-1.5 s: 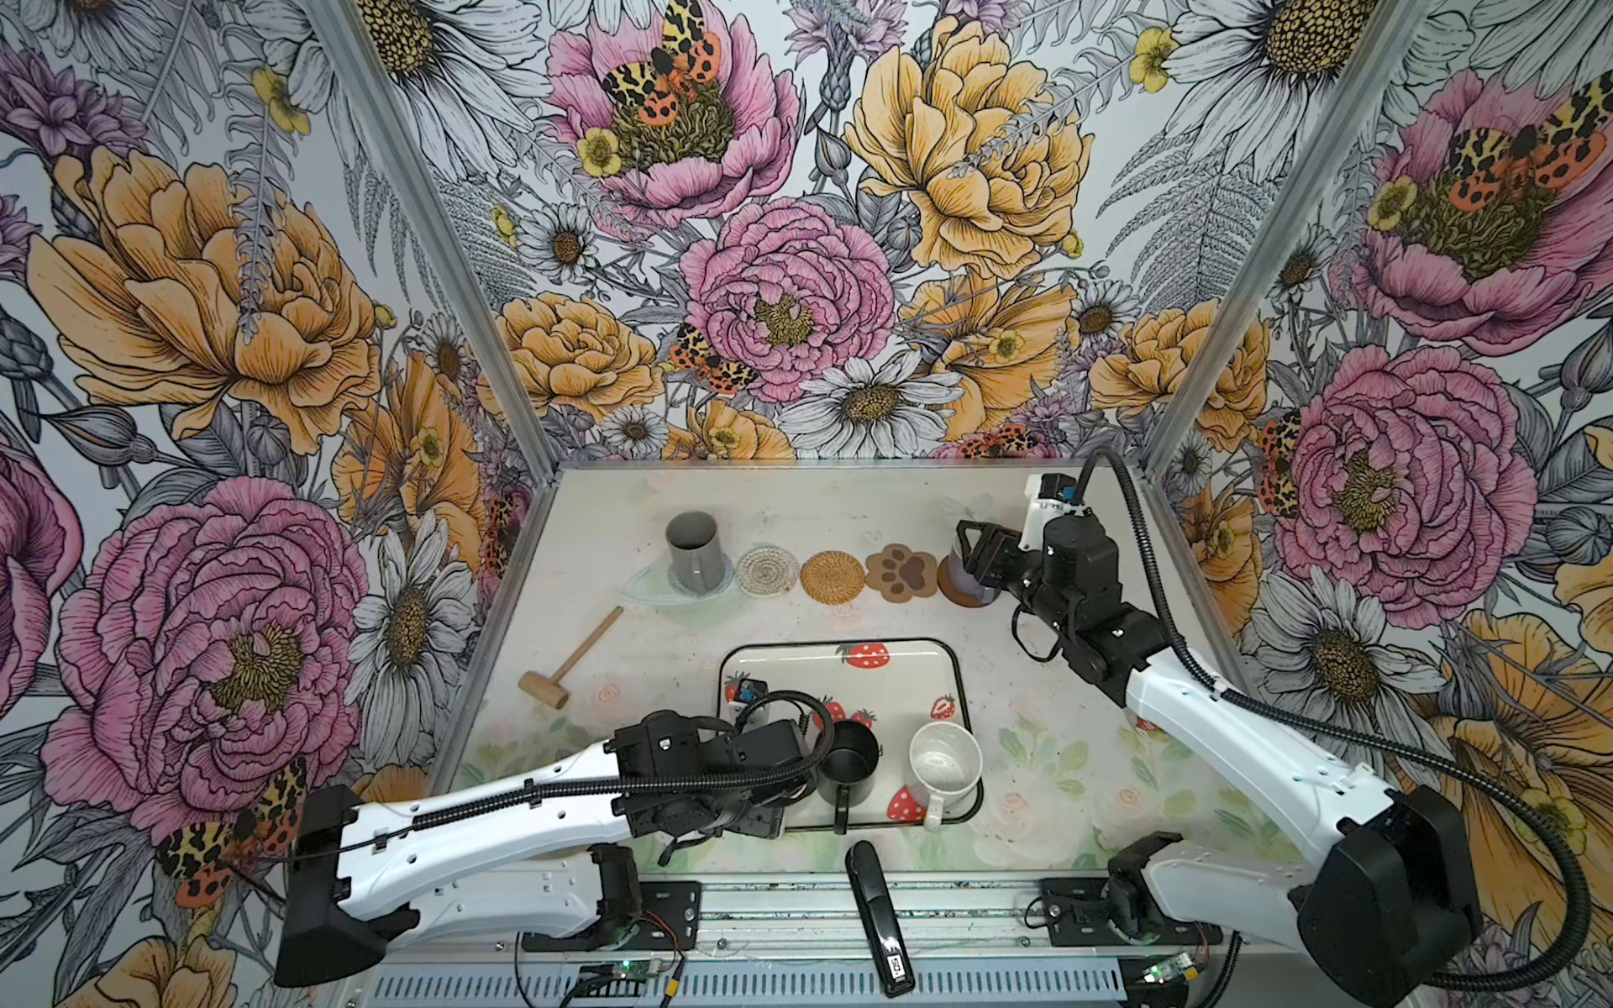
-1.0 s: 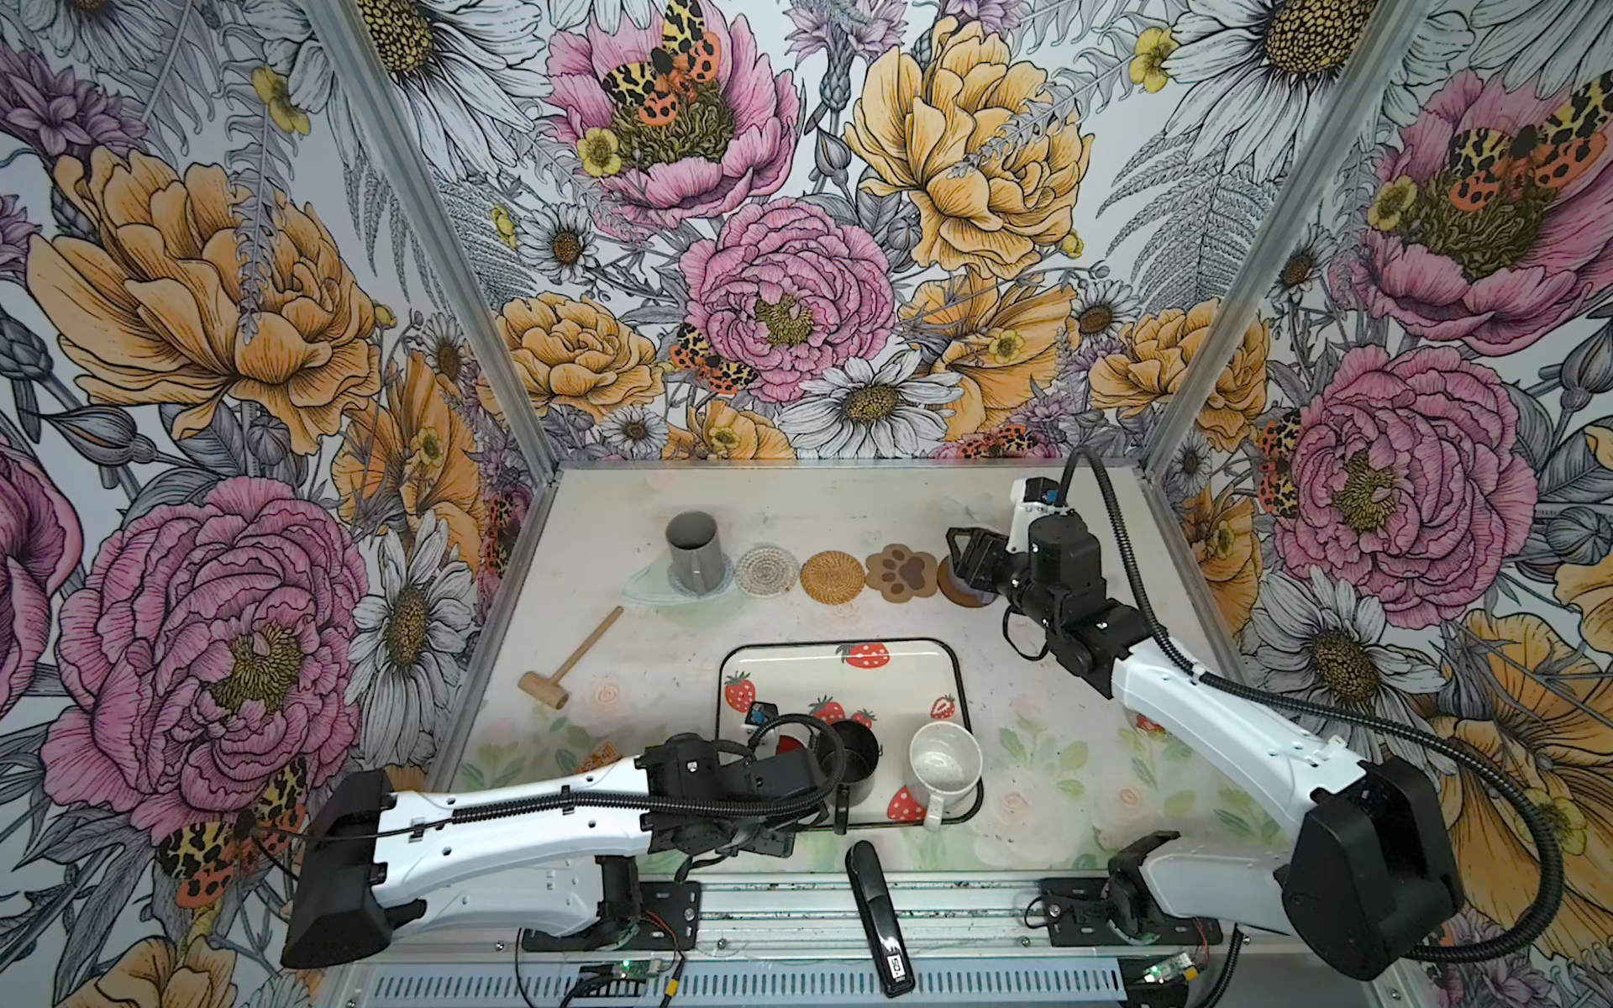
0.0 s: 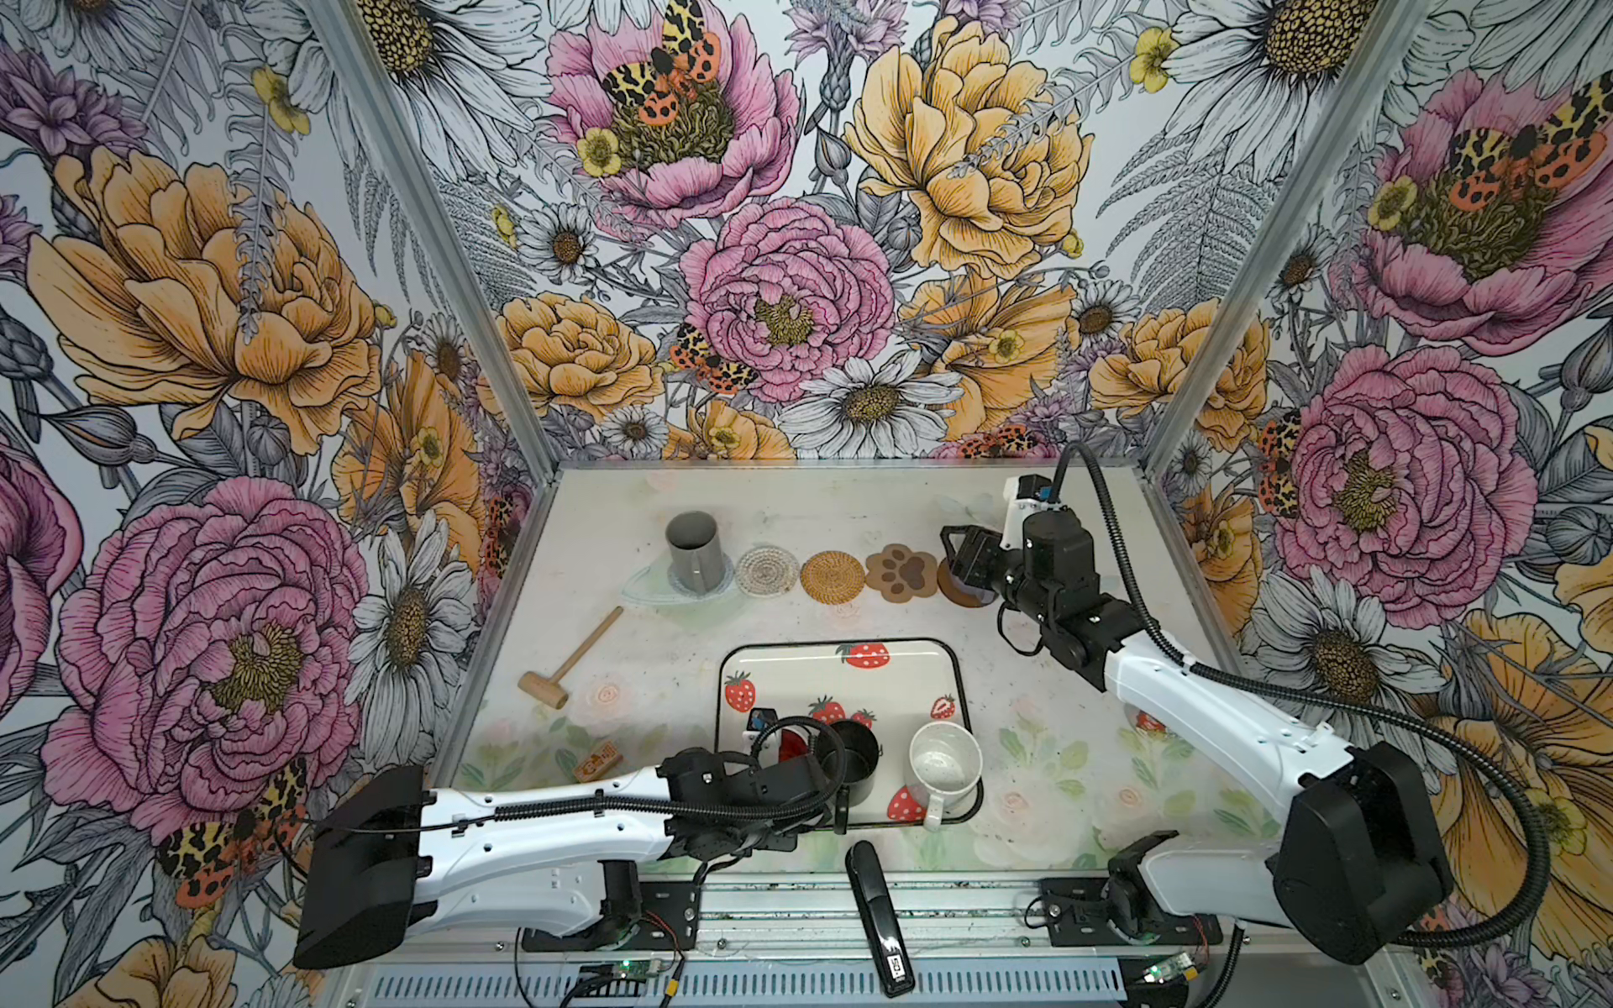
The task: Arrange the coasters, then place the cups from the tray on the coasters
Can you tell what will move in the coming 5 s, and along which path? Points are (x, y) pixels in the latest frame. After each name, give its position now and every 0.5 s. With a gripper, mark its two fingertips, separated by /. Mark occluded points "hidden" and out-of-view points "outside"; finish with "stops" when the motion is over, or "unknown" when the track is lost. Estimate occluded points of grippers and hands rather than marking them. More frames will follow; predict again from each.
robot's left gripper: (761, 811)/(783, 813) (769, 804)/(777, 804) (773, 787)/(783, 788) (768, 735)/(777, 736) (766, 659)/(775, 659) (764, 601)/(772, 600) (768, 584)/(776, 584) (765, 572)/(773, 571) (765, 577)/(773, 576) stops

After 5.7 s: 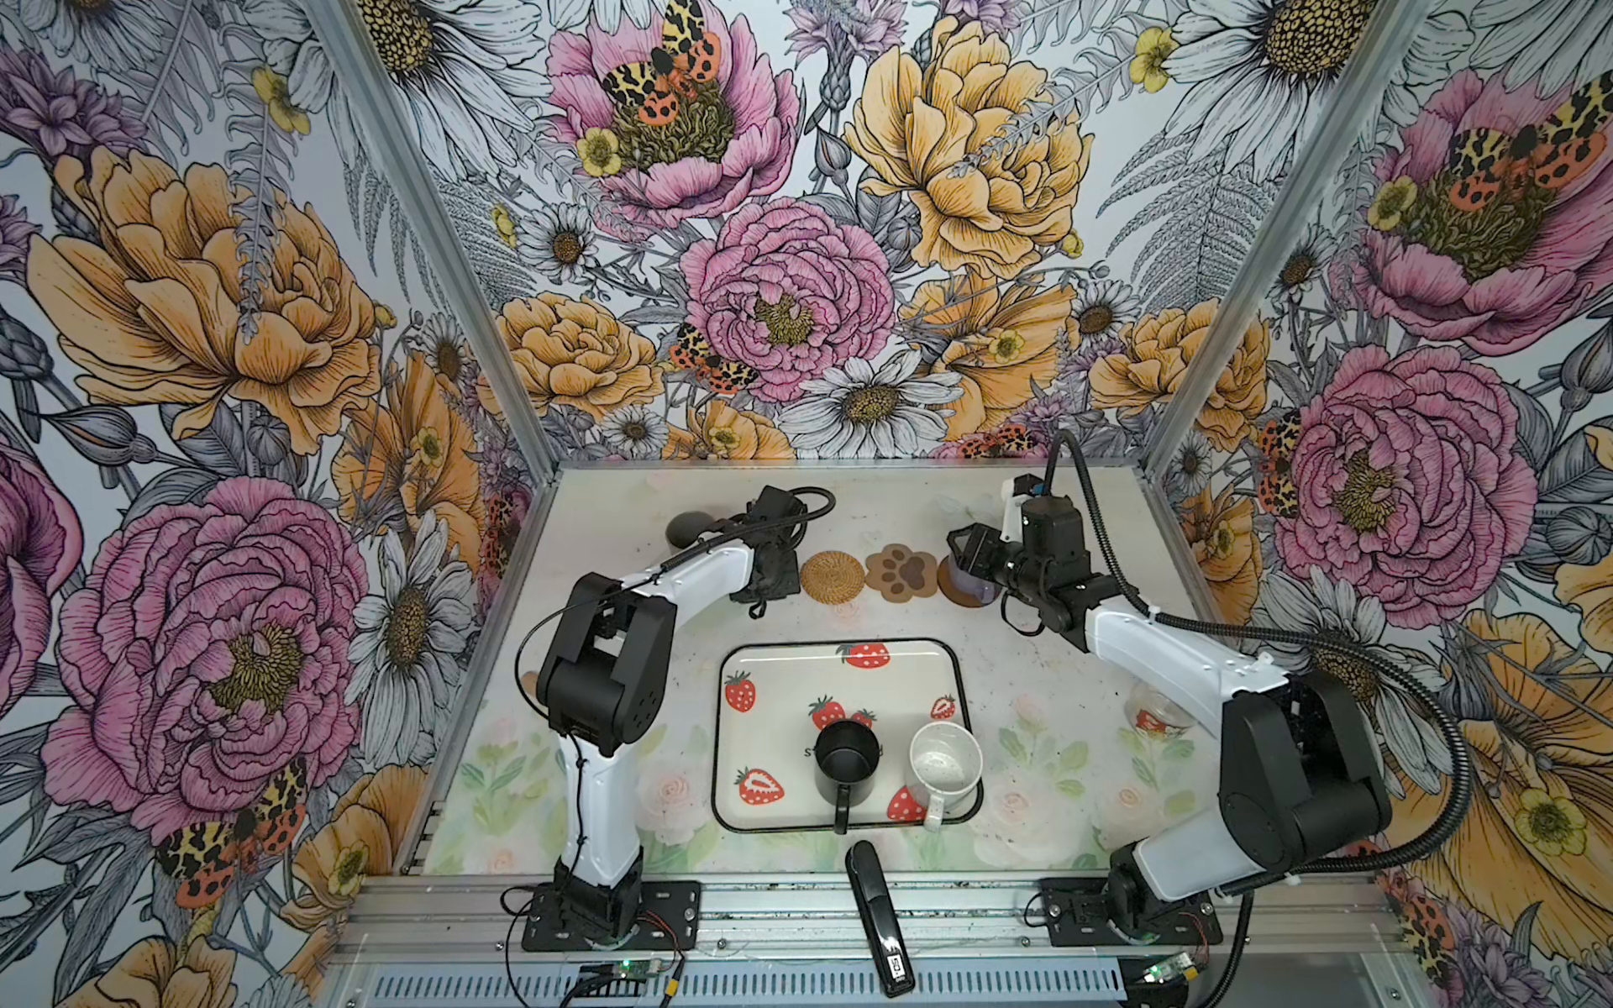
robot's left gripper: (767, 587)/(775, 586) (767, 587)/(775, 586) (756, 590)/(784, 586) (744, 545)/(779, 538) (743, 537)/(782, 529) (751, 539)/(790, 532) (741, 544)/(780, 536) (737, 547)/(776, 539) (730, 548)/(769, 539) stops
robot's right gripper: (951, 535)/(974, 544) (951, 535)/(974, 544) (950, 535)/(974, 544) (939, 536)/(964, 543) (951, 570)/(973, 570) (971, 693)/(992, 691) (953, 770)/(984, 764) (943, 794)/(979, 788) (925, 816)/(969, 809) (912, 812)/(954, 807) (922, 811)/(945, 808)

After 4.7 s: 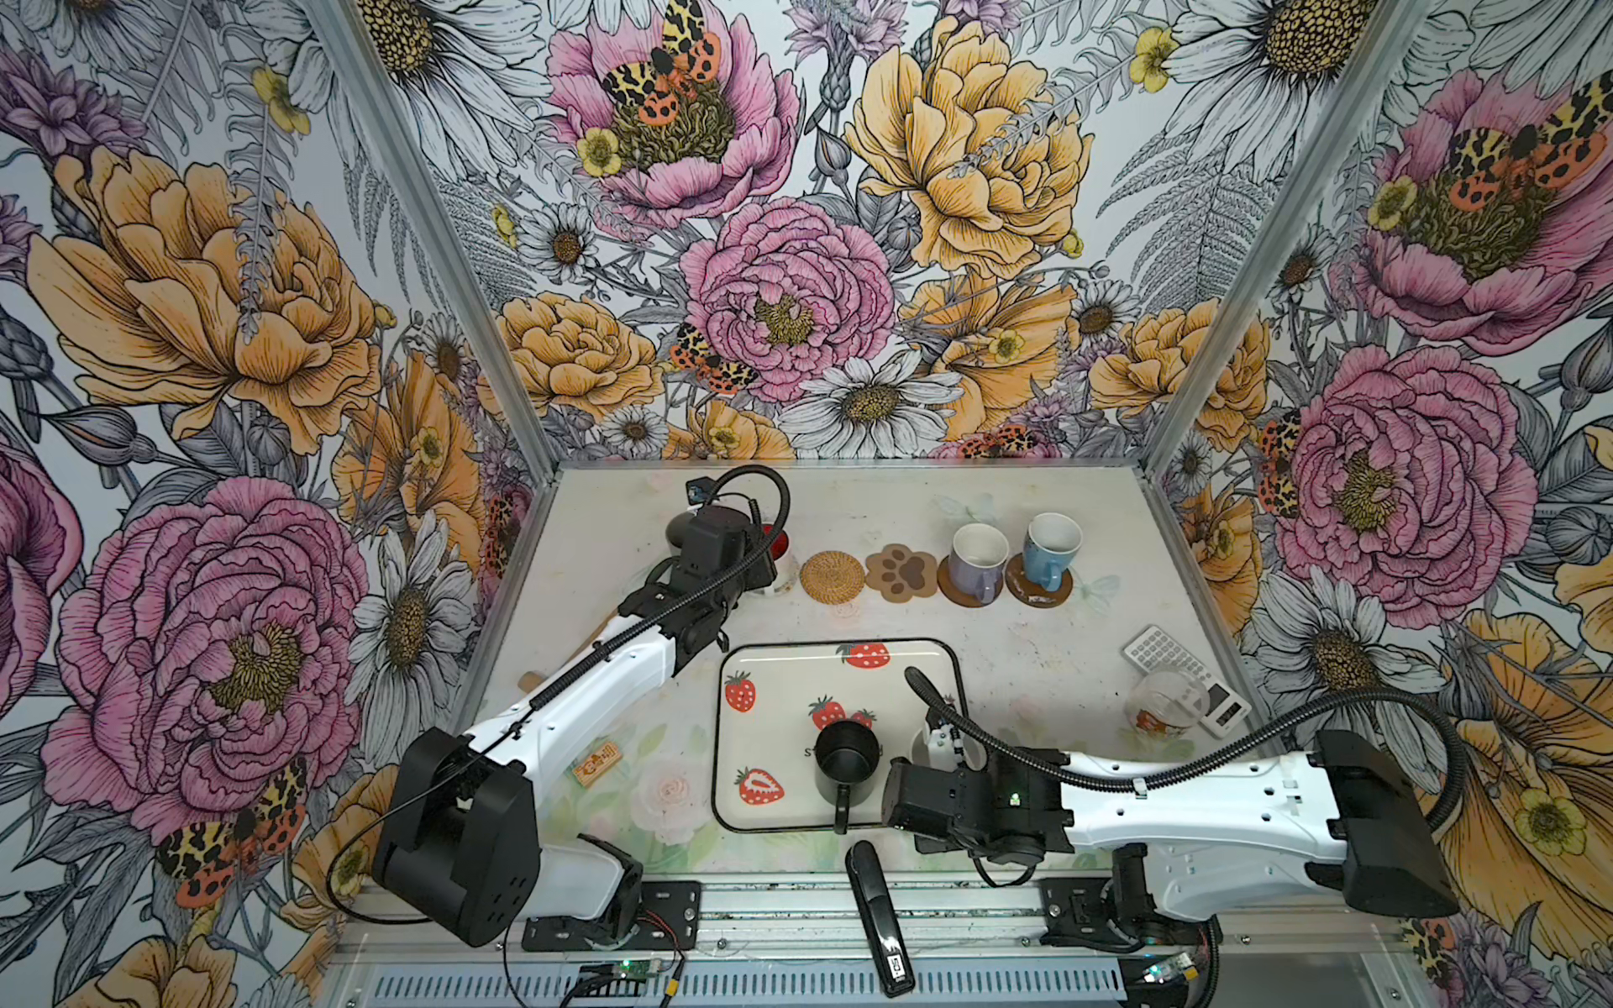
plain white mug: (945, 766) (945, 764) (945, 749) (943, 723) (934, 669) (926, 599) (916, 546) stops
robot's right gripper: (916, 813)/(951, 809) (934, 809)/(952, 808) (942, 800)/(955, 798) (947, 783)/(959, 780) (943, 713)/(955, 710) (946, 640)/(958, 637) (920, 574)/(931, 572) stops

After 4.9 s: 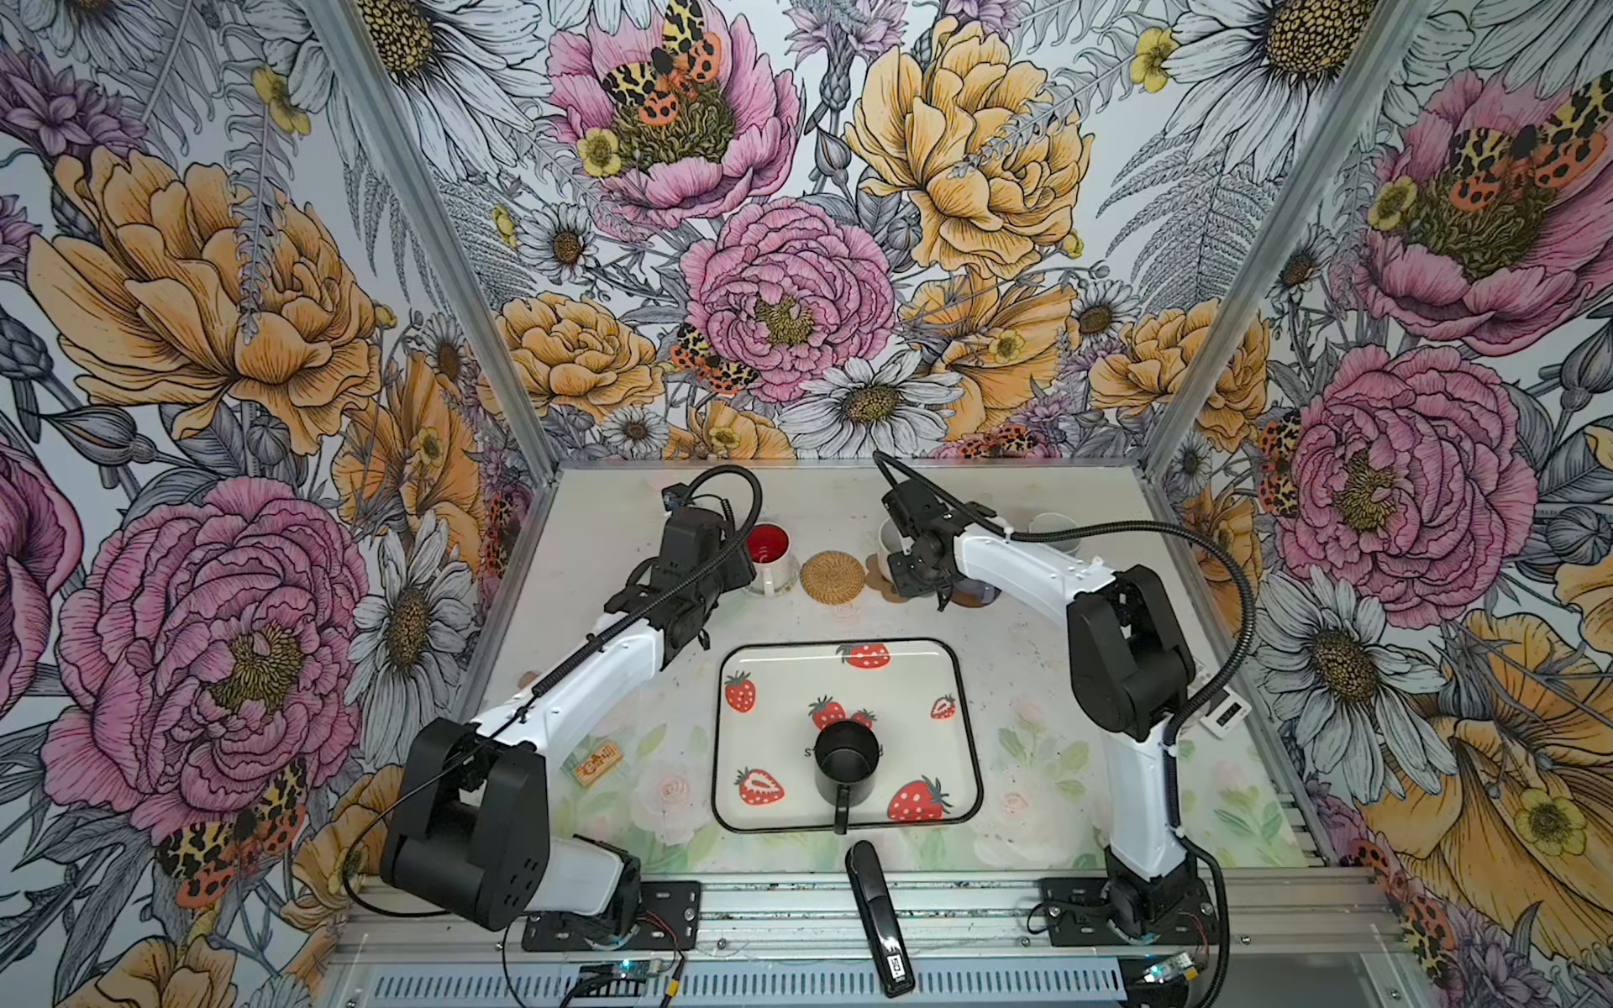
robot's left gripper: (706, 556)/(743, 544) (706, 556)/(743, 544) (706, 556)/(743, 544) (706, 557)/(743, 545) (701, 557)/(739, 545) (711, 546)/(760, 539) (759, 630)/(816, 640) (771, 723)/(831, 741) (787, 765)/(848, 787) (792, 791)/(854, 813) (802, 795)/(843, 809)
robot's right gripper: (915, 579)/(925, 577) (915, 580)/(925, 577) (915, 581)/(926, 578) (906, 579)/(932, 571) (921, 558)/(961, 549) (922, 498)/(967, 495) (916, 513)/(959, 518) stops

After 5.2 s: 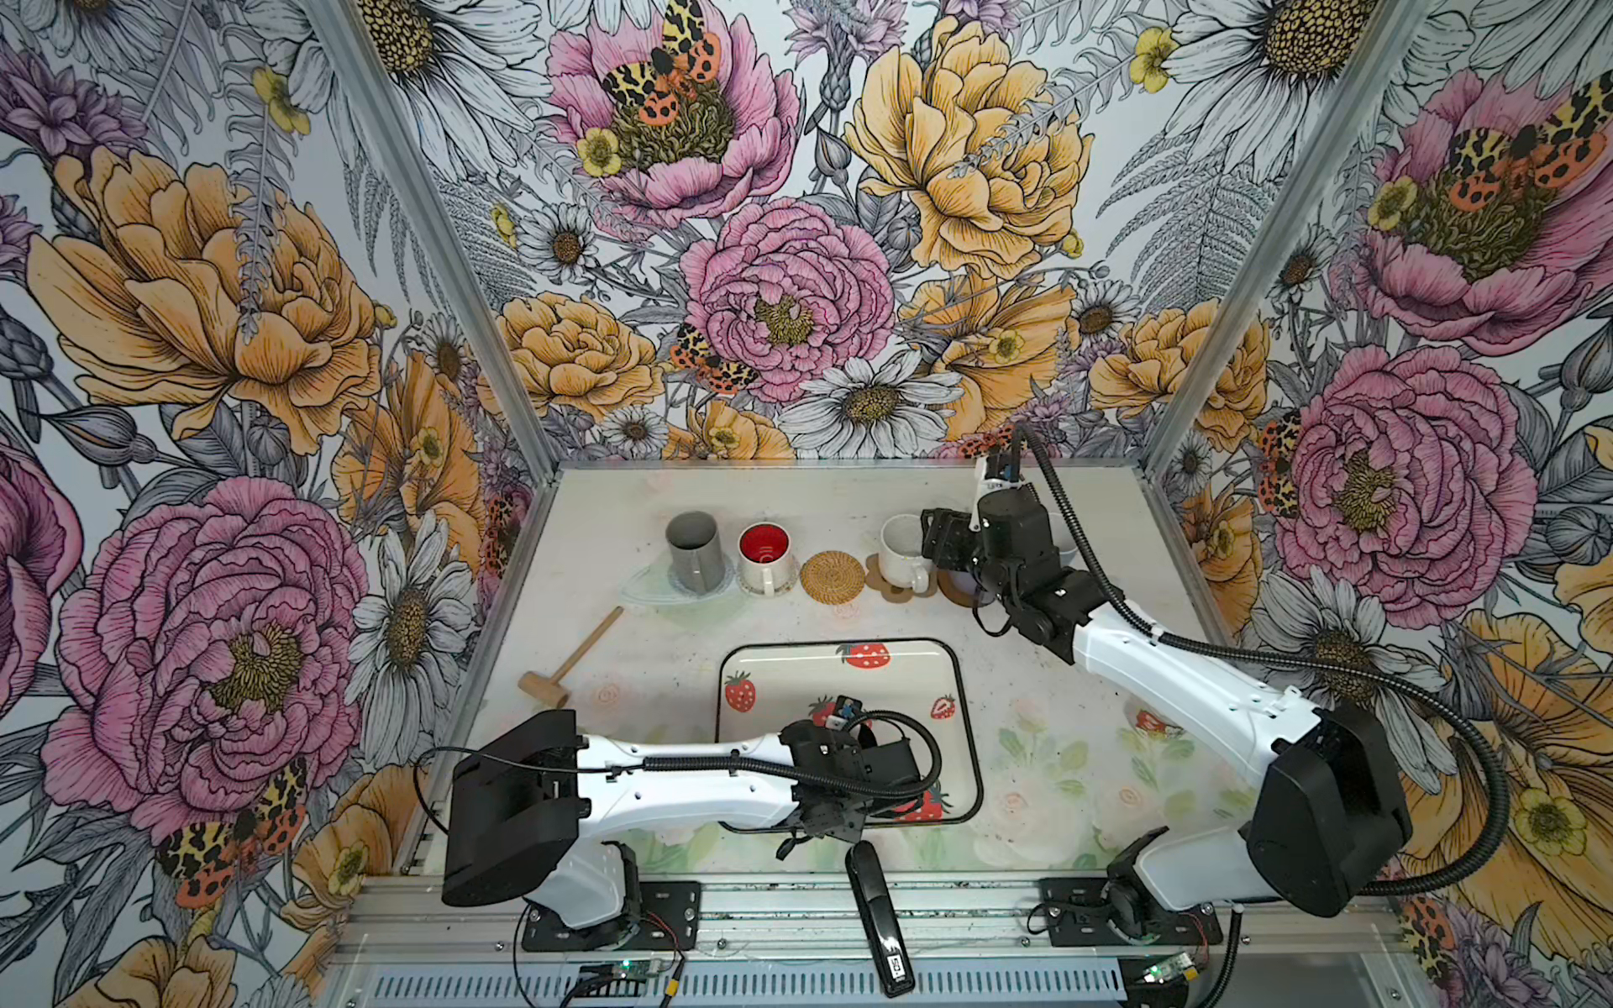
black mug: (847, 764) (847, 759) hidden hidden hidden hidden (827, 559) stops
robot's left gripper: (809, 796)/(839, 806) (825, 795)/(835, 798) (814, 743)/(825, 745) (811, 644)/(821, 645) (825, 595)/(834, 596) (823, 587)/(832, 588) (821, 585)/(830, 586) (819, 587)/(828, 589) (820, 589)/(829, 590) (817, 581)/(841, 584) (808, 562)/(843, 566)
robot's right gripper: (926, 514)/(969, 521) (925, 515)/(968, 523) (928, 517)/(971, 524) (942, 523)/(985, 532) (966, 528)/(1007, 539) stops

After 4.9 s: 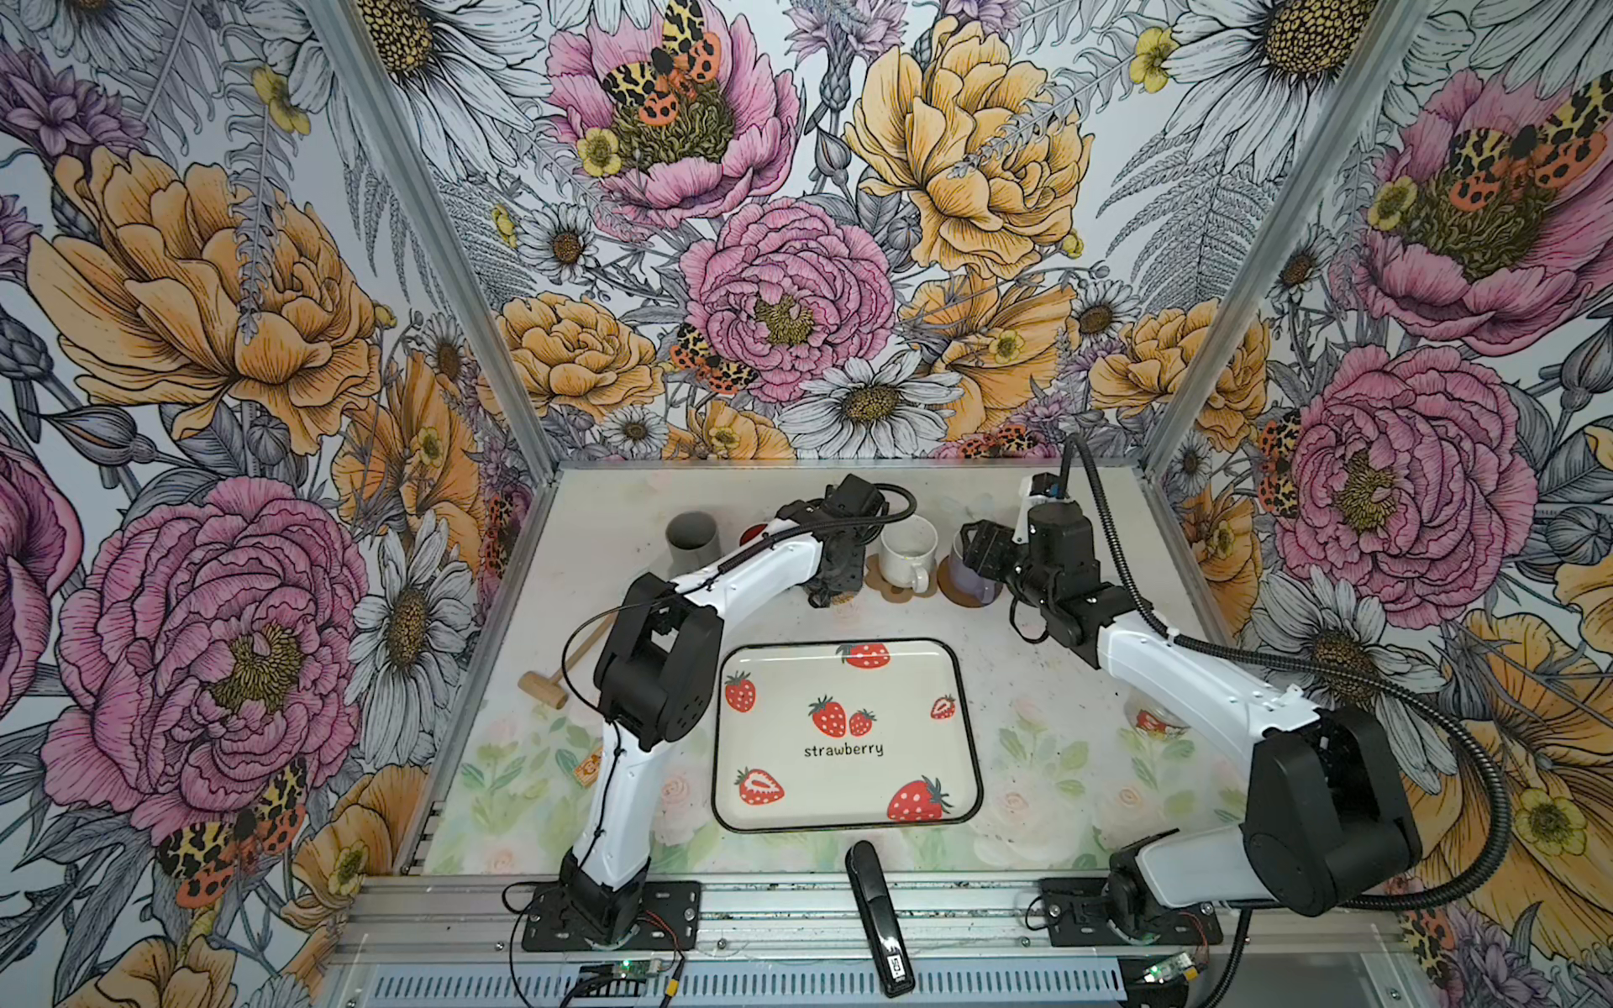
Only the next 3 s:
robot's left gripper: (812, 571)/(846, 575) (731, 539)/(791, 543) (614, 603)/(685, 589) (598, 607)/(666, 594) (604, 591)/(668, 583) stops
robot's right gripper: (965, 528)/(1003, 540) (1002, 524)/(1051, 540) (1055, 567)/(1124, 582) (1055, 594)/(1121, 603) (1057, 588)/(1120, 596) stops

